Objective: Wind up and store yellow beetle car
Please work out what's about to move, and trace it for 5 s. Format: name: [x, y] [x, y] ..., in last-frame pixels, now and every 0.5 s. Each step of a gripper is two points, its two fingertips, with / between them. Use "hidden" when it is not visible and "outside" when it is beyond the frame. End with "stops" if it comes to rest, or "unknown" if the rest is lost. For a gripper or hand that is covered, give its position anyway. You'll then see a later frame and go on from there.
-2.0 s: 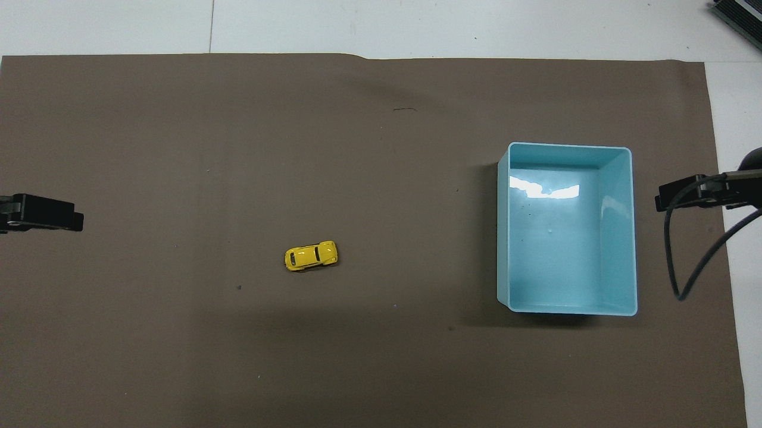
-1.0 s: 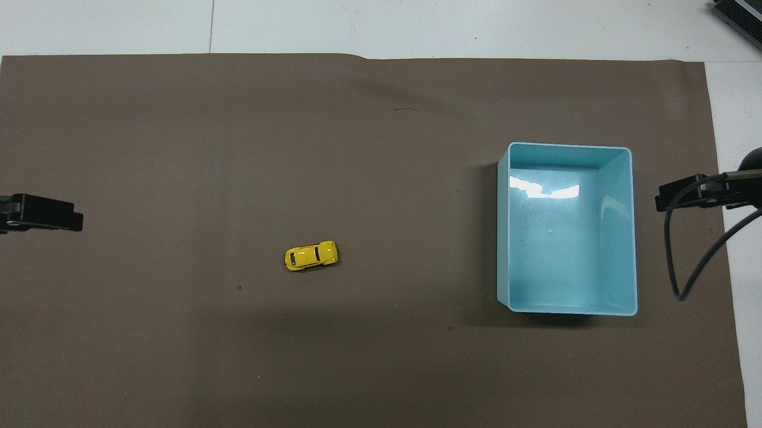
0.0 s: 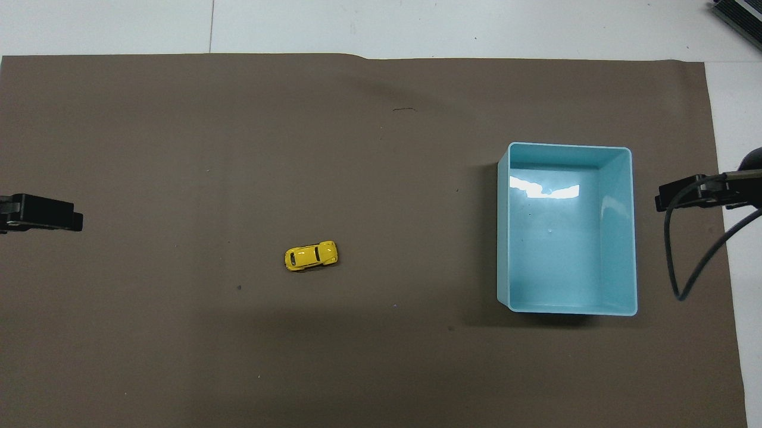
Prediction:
robot's left gripper: [74, 221]/[3, 225] [74, 222]/[3, 225] [81, 221]/[9, 226] [117, 219]/[49, 241] [190, 199]/[153, 251] [213, 198]/[212, 254] [250, 206]/[256, 255] [309, 231]/[318, 275] [302, 236]/[312, 278] stops

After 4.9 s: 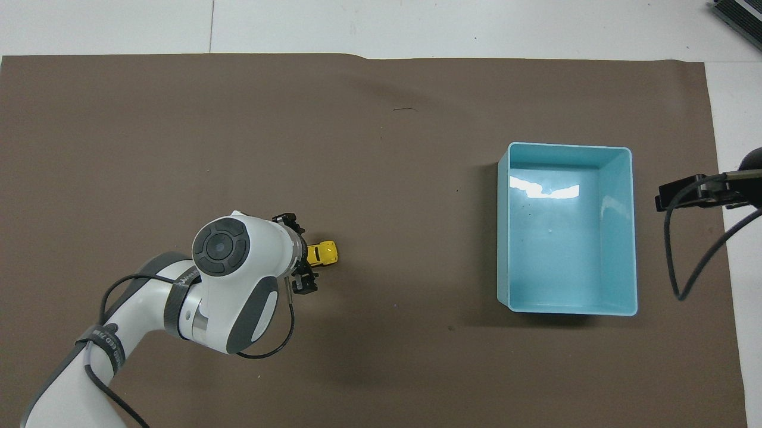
yellow beetle toy car: [311, 256] [311, 256] [308, 256] [284, 256] [265, 256] [258, 256] [297, 245] [406, 212] [461, 191] [468, 188] [468, 188]
robot's left gripper: [300, 232]/[313, 272] [301, 239]/[312, 271] [304, 246]/[309, 263] [280, 247]/[286, 263] [251, 247]/[258, 263] [240, 241]/[250, 264] [228, 203]/[244, 245] [230, 203]/[245, 245] [225, 183]/[242, 226] [203, 157]/[210, 209] [185, 132]/[173, 189]

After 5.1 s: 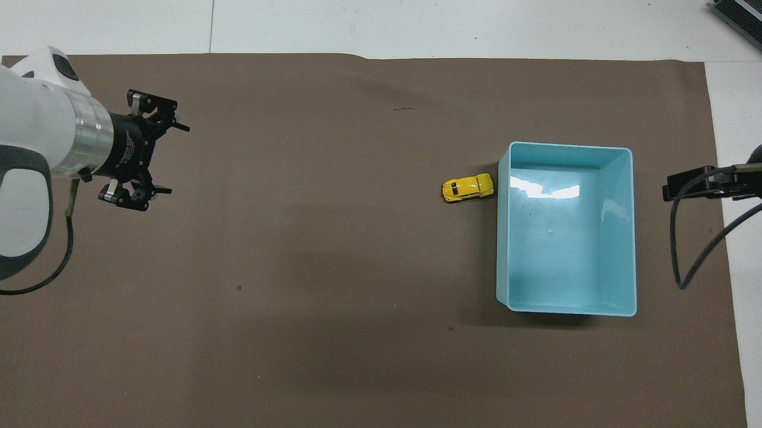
yellow beetle toy car: [468, 188] [468, 188] [468, 188] [468, 188] [468, 188] [468, 188] [468, 187] [464, 182] [469, 181] [494, 184] [508, 196]
robot's left gripper: [181, 129]/[166, 186] [148, 121]/[113, 173] [124, 158]/[68, 191] [92, 181]/[26, 190] [75, 194]/[5, 198] [66, 202]/outside stops
robot's right gripper: [734, 192]/[669, 193] [697, 193]/[637, 182] [627, 188]/[579, 162] [558, 193]/[521, 157] [504, 196]/[485, 154] [471, 195]/[463, 155] [469, 198]/[464, 163] [461, 191]/[458, 170] [461, 189]/[456, 166] [501, 196]/[491, 172] [514, 206]/[496, 186]

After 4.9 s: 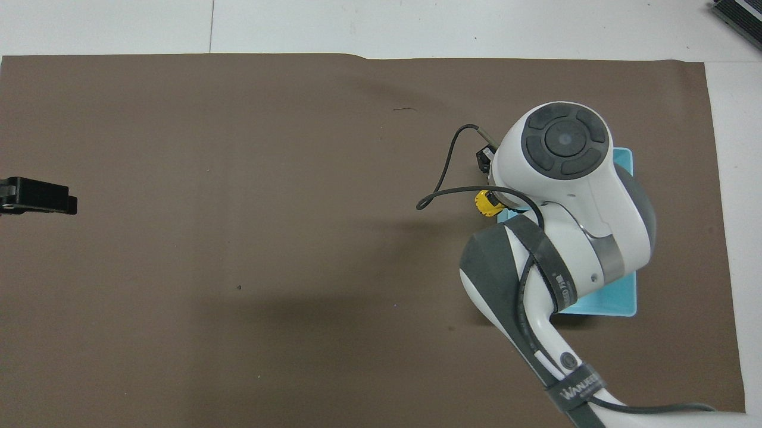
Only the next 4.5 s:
yellow beetle toy car: [505, 194] [531, 211] [563, 228] [561, 241] [552, 251] stops
robot's right gripper: [512, 203]/[496, 182] [540, 222]/[518, 209] [578, 234]/[554, 230] [573, 241]/[550, 242] [567, 253]/[537, 253] [590, 234]/[546, 235] [639, 204]/[588, 203] [691, 203]/[630, 201] [735, 208]/[665, 206] [733, 209]/[664, 206]

